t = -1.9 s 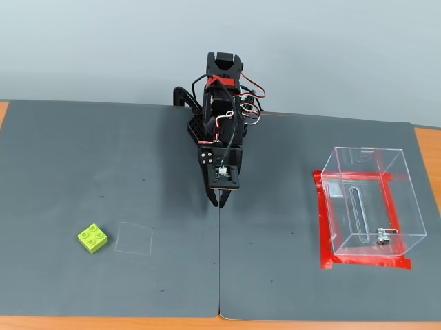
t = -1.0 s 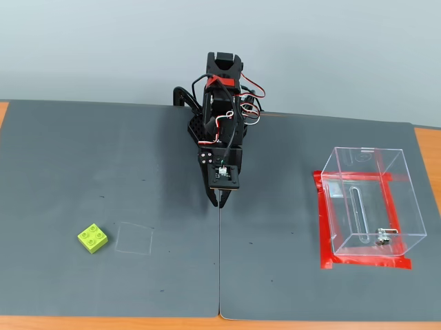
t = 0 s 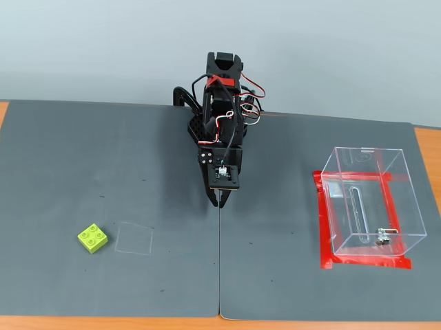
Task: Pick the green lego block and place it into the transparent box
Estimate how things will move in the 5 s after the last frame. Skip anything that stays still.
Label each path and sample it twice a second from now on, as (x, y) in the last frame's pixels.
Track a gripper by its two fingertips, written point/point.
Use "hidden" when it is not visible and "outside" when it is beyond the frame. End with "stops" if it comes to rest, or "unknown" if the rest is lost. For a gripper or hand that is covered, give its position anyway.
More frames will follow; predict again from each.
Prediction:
gripper: (217, 207)/(216, 207) (217, 207)/(216, 207) (216, 207)/(216, 207) (216, 206)/(216, 206) (200, 201)/(200, 201) (155, 193)/(155, 192) (131, 204)/(114, 193) (122, 216)/(96, 201) (106, 226)/(79, 212) (97, 229)/(71, 215) (90, 237)/(64, 223)

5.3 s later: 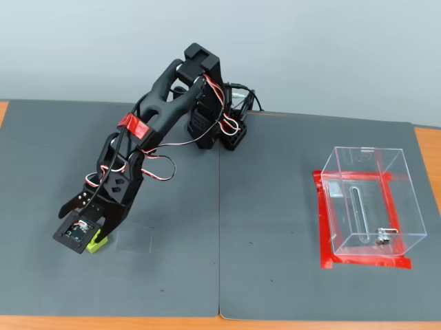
green lego block: (92, 238) (92, 238) (92, 238) (92, 239) (94, 241) (110, 241) (183, 233) (301, 195) (368, 156) (381, 156) (393, 156)
gripper: (92, 244)/(65, 230) (95, 249)/(69, 235) (97, 252)/(72, 238) (98, 252)/(77, 241) (98, 252)/(87, 246) (107, 253)/(95, 248) (170, 245)/(155, 243) (302, 211)/(291, 216) (384, 139)/(383, 147) (396, 147)/(397, 155) (396, 156)/(397, 165)

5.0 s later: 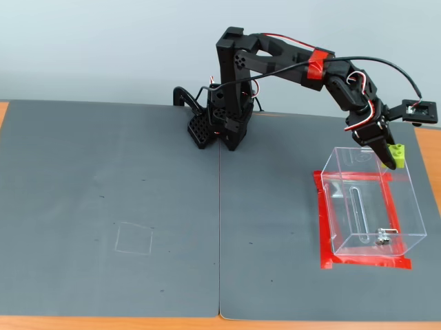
green lego block: (393, 156) (378, 215) stops
gripper: (396, 156)/(397, 165) (395, 158)/(396, 171) (396, 156)/(397, 169) (356, 162)/(355, 163) (283, 189)/(283, 189) (244, 199)/(244, 199) (225, 207)/(224, 207) (216, 208)/(216, 208) stops

